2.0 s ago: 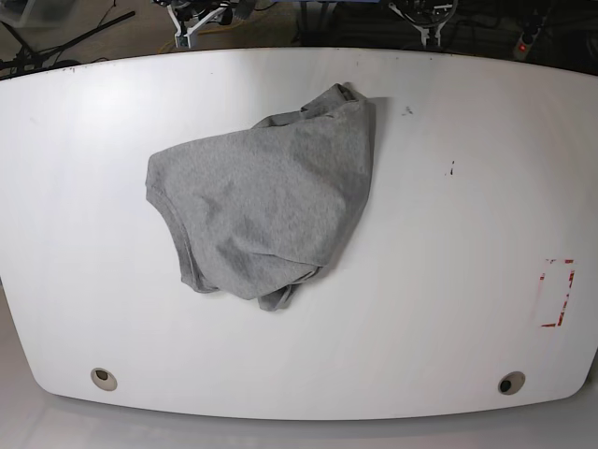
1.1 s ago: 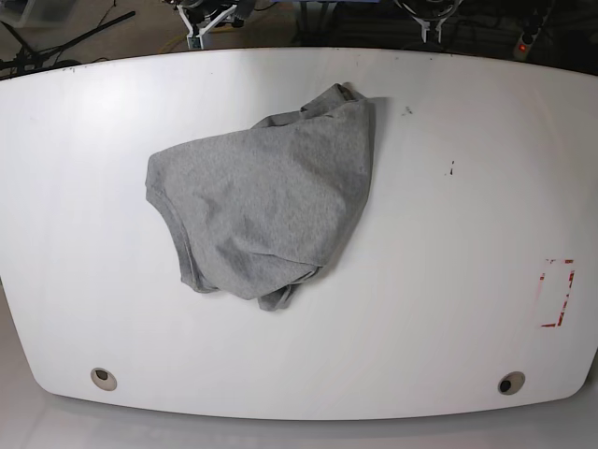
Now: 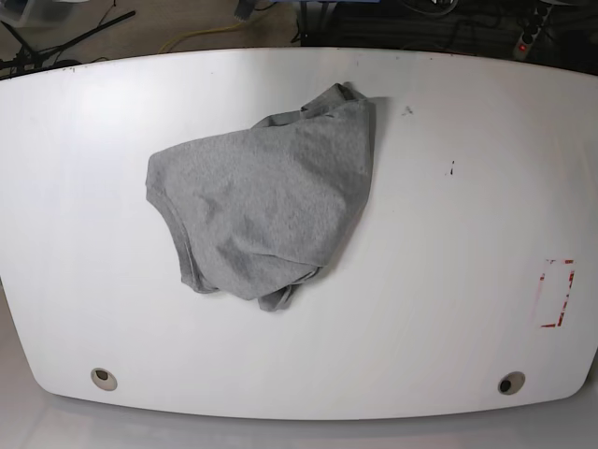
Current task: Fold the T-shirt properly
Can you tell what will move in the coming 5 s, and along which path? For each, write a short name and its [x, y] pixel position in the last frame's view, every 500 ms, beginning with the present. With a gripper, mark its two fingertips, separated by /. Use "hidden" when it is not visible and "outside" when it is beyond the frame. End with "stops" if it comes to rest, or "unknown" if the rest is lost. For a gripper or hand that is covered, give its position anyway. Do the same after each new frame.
robot's left gripper: outside outside [474, 28]/[439, 25] [448, 88]/[413, 84] [421, 102]/[377, 93] [383, 84]/[344, 61] [381, 79]/[344, 54] [381, 79]/[343, 55] [413, 100]/[372, 81] [392, 107]/[353, 86] [382, 102]/[345, 81]
robot's right gripper: outside outside [158, 20]/[137, 22] [152, 79]/[132, 79] [167, 135]/[130, 136] [150, 178]/[118, 173] [150, 184]/[125, 172] [172, 185]/[146, 177] [162, 174]/[156, 172] stops

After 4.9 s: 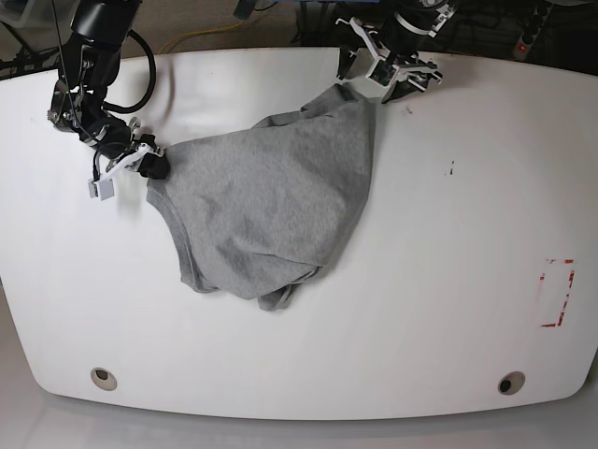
grey T-shirt: [265, 195] [265, 195] [264, 196] [283, 190] [294, 185] [296, 184] [296, 184] [280, 184] [269, 189] [293, 220] [307, 285]
robot's left gripper: [381, 98]/[345, 77] [364, 114]/[330, 92] [346, 105]/[343, 103] [406, 114]/[402, 113] [420, 112]/[416, 110] [419, 112]/[416, 110] [418, 111]/[415, 109] [418, 112]/[414, 110] [435, 154]/[431, 152] [478, 235]/[474, 233] [514, 319]/[510, 318]
robot's right gripper: [162, 174]/[156, 172] [162, 174]/[157, 172] [162, 172]/[156, 171] [156, 188]/[149, 188] [172, 167]/[147, 164] [198, 161]/[171, 157] [206, 154]/[205, 154] [168, 146]/[167, 146] [137, 201]/[135, 201] [125, 274]/[123, 274] [109, 368]/[107, 368]

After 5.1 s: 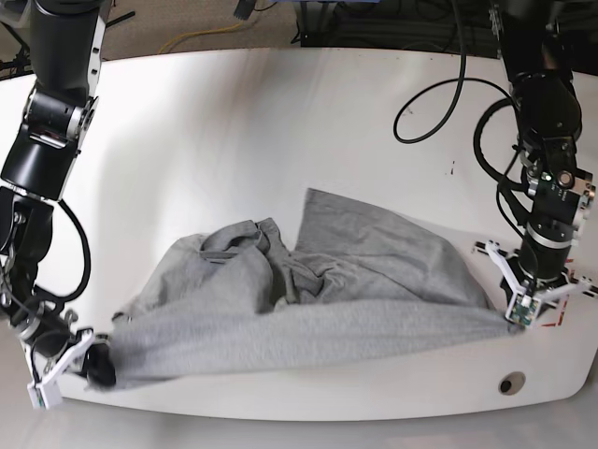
grey T-shirt: [310, 297] [372, 393] [328, 325] [312, 265] [320, 221] [331, 204] [333, 209] [339, 211] [346, 214] [347, 215] [344, 209]
robot's left gripper: [529, 338]/[525, 336] outside [572, 343]/[568, 342] [513, 212]/[510, 211] [519, 130]/[516, 129] [522, 130]/[519, 129] [526, 141]/[523, 139] [528, 154]/[525, 152] stops
robot's right gripper: [105, 391]/[103, 391] outside [127, 374]/[125, 375] [129, 242]/[128, 242] [131, 164]/[130, 164] [140, 168]/[139, 168] [140, 213]/[121, 208] [176, 144]/[149, 141] [230, 131]/[202, 132] [256, 144]/[229, 147] [228, 123]/[228, 123]

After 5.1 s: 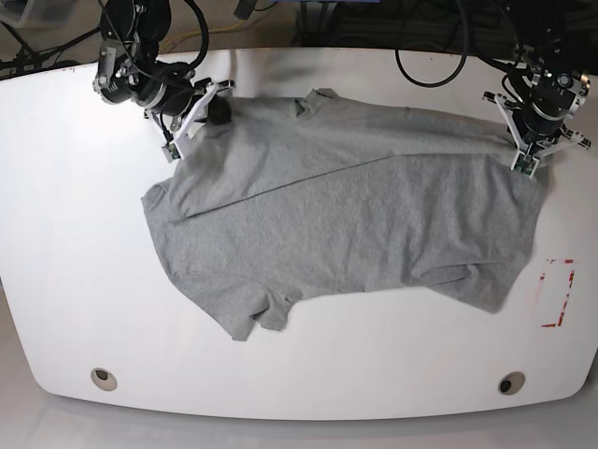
grey T-shirt: [343, 208] [339, 185] [338, 170] [339, 181] [338, 202] [343, 205] stops
robot's left gripper: [525, 152]/[522, 151] [508, 97]/[505, 96] [509, 72]/[506, 71] [514, 127]/[511, 126] [529, 155]/[525, 154] [537, 191]/[534, 190] [532, 200]/[529, 198] [520, 225]/[516, 222] [555, 254]/[518, 234] [566, 218]/[529, 200] [560, 215]/[534, 204]
robot's right gripper: [224, 118]/[223, 119] [191, 86]/[190, 86] [190, 59]/[190, 59] [185, 112]/[185, 112] [176, 156]/[176, 156] [183, 170]/[182, 169] [196, 159]/[182, 159] [199, 145]/[181, 145] [194, 146]/[174, 147] [187, 125]/[166, 127] [214, 105]/[195, 105]

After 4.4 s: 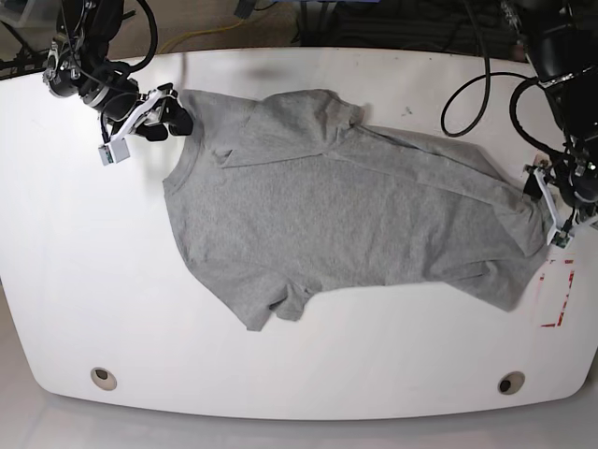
grey T-shirt: [343, 205] [343, 205] [343, 205] [343, 205] [338, 208] [333, 197] [328, 177] [322, 157] stops
robot's left gripper: [571, 223]/[534, 205] [561, 217]/[537, 207] [576, 229]/[540, 220] [572, 220]/[538, 213] [546, 216]/[528, 212] [540, 177]/[538, 176] [527, 125]/[525, 124] [539, 102]/[521, 90] [558, 132]/[528, 116] [559, 136]/[528, 121] [550, 128]/[520, 114]
robot's right gripper: [186, 131]/[165, 134] [206, 105]/[187, 105] [211, 109]/[207, 109] [208, 111]/[206, 111] [199, 114]/[197, 114] [170, 132]/[168, 132] [148, 105]/[146, 105] [151, 95]/[145, 95] [166, 93]/[138, 97] [211, 79]/[186, 86] [212, 85]/[210, 85]

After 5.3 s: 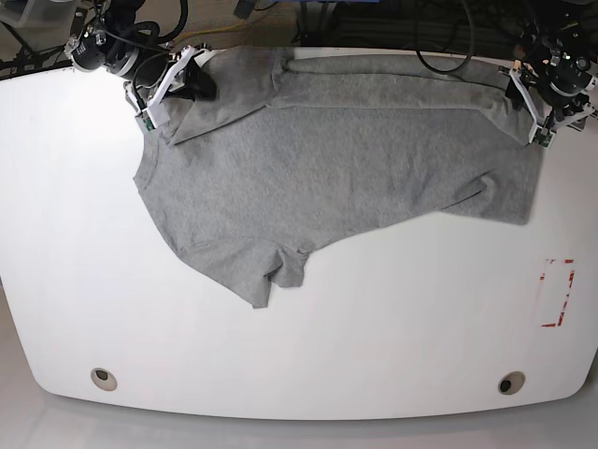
grey T-shirt: [322, 157] [318, 160] [312, 165] [310, 166] [310, 166] [310, 166] [312, 161] [313, 155] stops
robot's left gripper: [550, 126]/[520, 112] [548, 120]/[518, 107] [548, 119]/[518, 106] [549, 119]/[519, 110] [546, 111]/[515, 102] [533, 97]/[504, 90] [525, 92]/[520, 90] [539, 79]/[531, 77] [555, 105]/[524, 97] [574, 148]/[542, 141] [590, 171]/[557, 165]
robot's right gripper: [209, 99]/[208, 100] [193, 145]/[191, 145] [189, 164]/[169, 170] [126, 128]/[97, 132] [138, 115]/[112, 116] [135, 114]/[127, 114] [133, 106]/[131, 106] [137, 90]/[135, 90] [125, 86]/[95, 85] [132, 165]/[100, 169] [158, 224]/[131, 229]

